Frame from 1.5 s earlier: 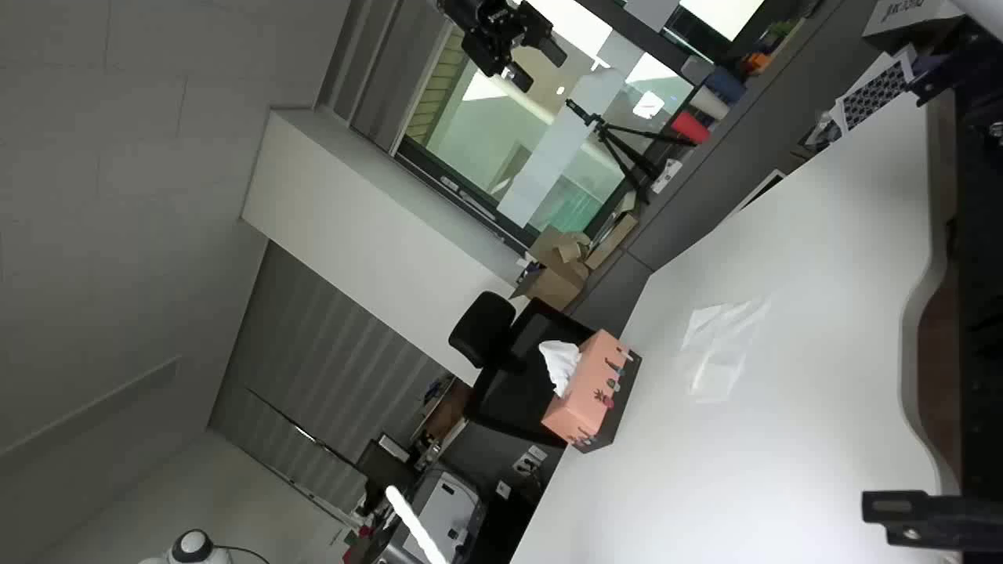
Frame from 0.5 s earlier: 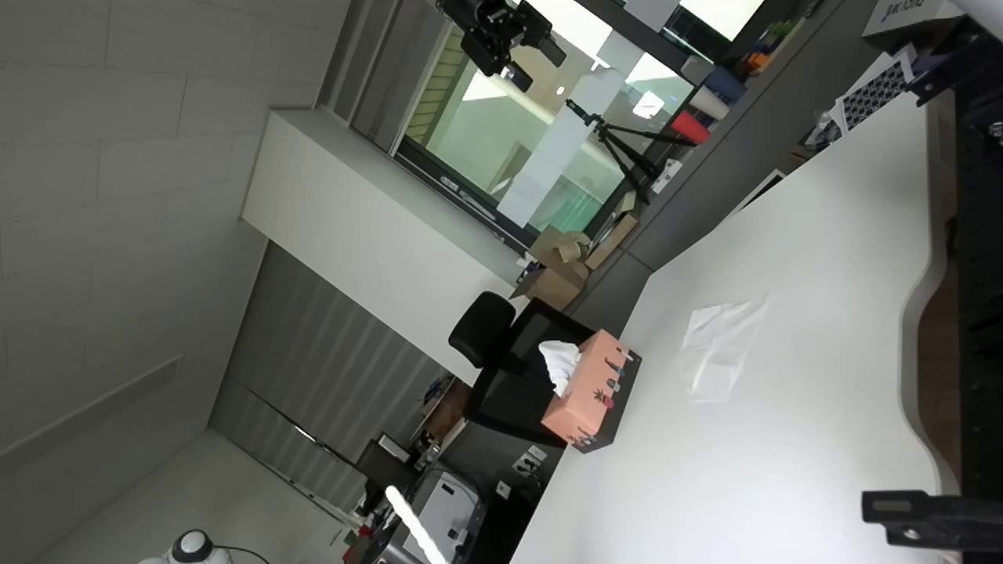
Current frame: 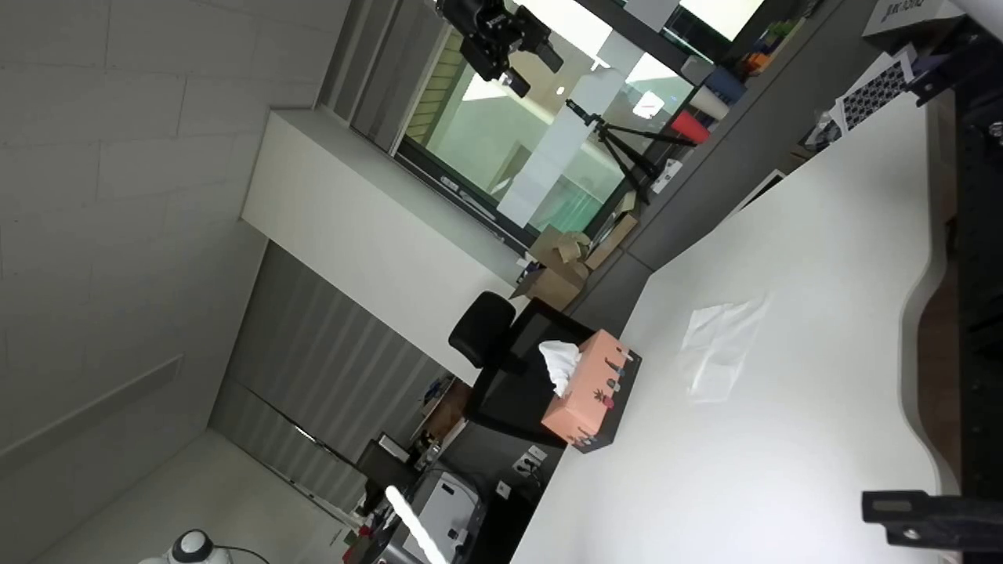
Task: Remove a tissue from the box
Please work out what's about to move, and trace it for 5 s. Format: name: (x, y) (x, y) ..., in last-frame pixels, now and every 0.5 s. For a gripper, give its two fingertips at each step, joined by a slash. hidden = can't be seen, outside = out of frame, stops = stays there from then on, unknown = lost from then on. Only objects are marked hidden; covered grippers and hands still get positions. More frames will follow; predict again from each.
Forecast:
black robot gripper: (558, 67)/(523, 92) (559, 133)/(534, 159) (561, 199)/(544, 227) (559, 211)/(543, 239) (558, 210)/(542, 238) (550, 232)/(538, 253) (545, 274)/(541, 287) (552, 293)/(547, 304) (552, 293)/(547, 304) (552, 294)/(547, 305) (552, 307)/(548, 316)

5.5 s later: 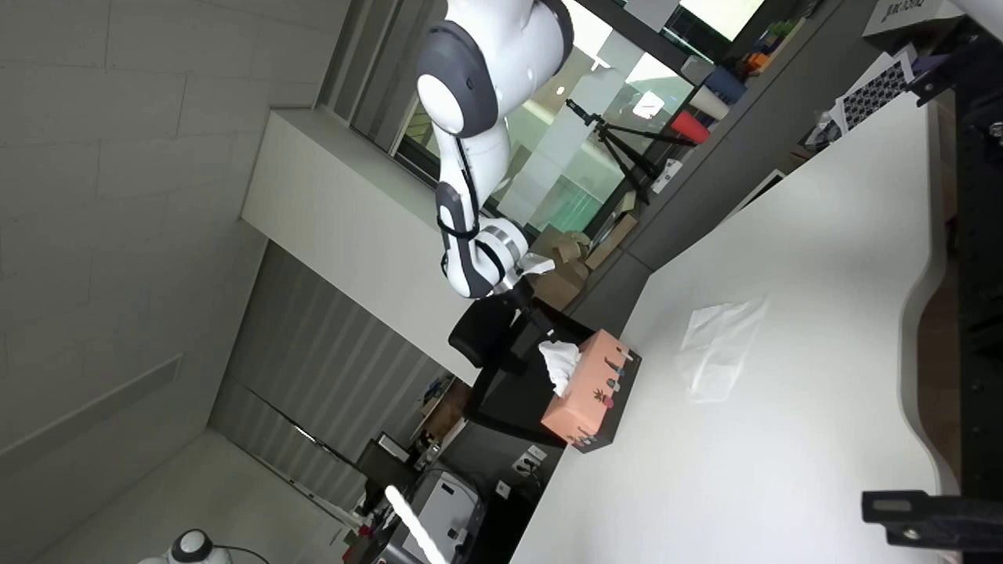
white tissue: (559, 363) (561, 365) (562, 363) (561, 363) (560, 363) (559, 363) (559, 362) (556, 358) (545, 352) (525, 330) (522, 301)
black robot gripper: (556, 329)/(552, 337) (560, 348)/(553, 358) (564, 353)/(557, 362) (566, 346)/(559, 354) (574, 343)/(569, 349) (572, 345)/(568, 349) (563, 345)/(559, 348) (549, 339)/(546, 342) (516, 321)/(512, 324) (497, 295)/(494, 298) (495, 265)/(492, 268)

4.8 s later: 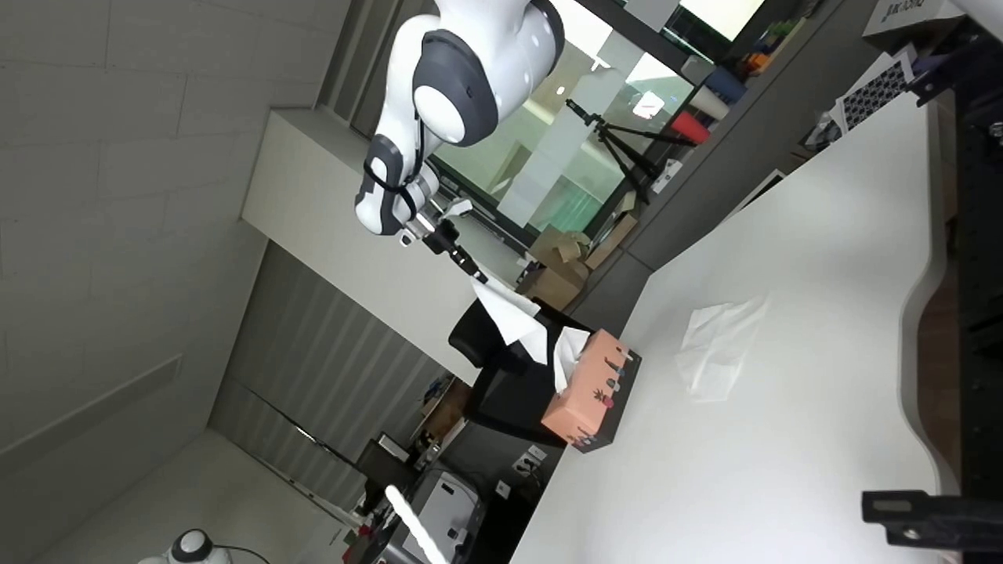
white tissue: (512, 316) (537, 279) (553, 264) (564, 260) (572, 256) (581, 249) (603, 234) (609, 241) (611, 248) (613, 249) (622, 264)
black robot gripper: (486, 279)/(483, 282) (509, 244)/(506, 247) (523, 229)/(519, 233) (531, 226)/(528, 229) (537, 220)/(534, 223) (543, 211)/(540, 215) (555, 196)/(551, 201) (554, 202)/(550, 207) (555, 208)/(552, 213) (556, 210)/(553, 214) (565, 222)/(562, 227)

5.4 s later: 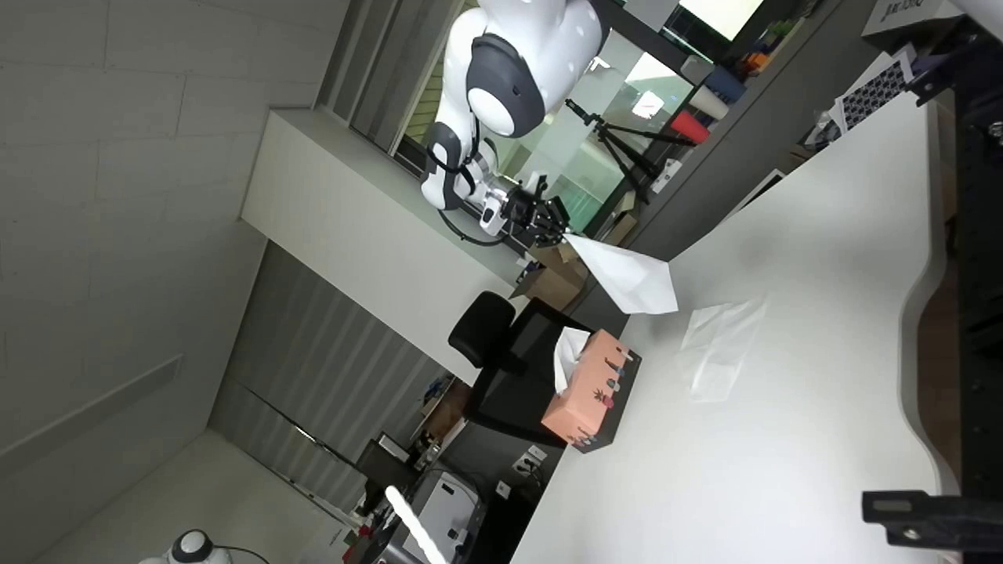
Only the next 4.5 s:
white tissue: (632, 279) (643, 295) (656, 307) (669, 312) (676, 314) (677, 315) (685, 319) (693, 324) stops
black robot gripper: (574, 235)/(570, 240) (589, 252)/(586, 256) (605, 265)/(602, 270) (618, 271)/(615, 276) (626, 271)/(622, 276) (627, 271)/(624, 277) (642, 283)/(636, 294) (658, 296)/(649, 312) (669, 304)/(656, 326) (649, 282)/(630, 320)

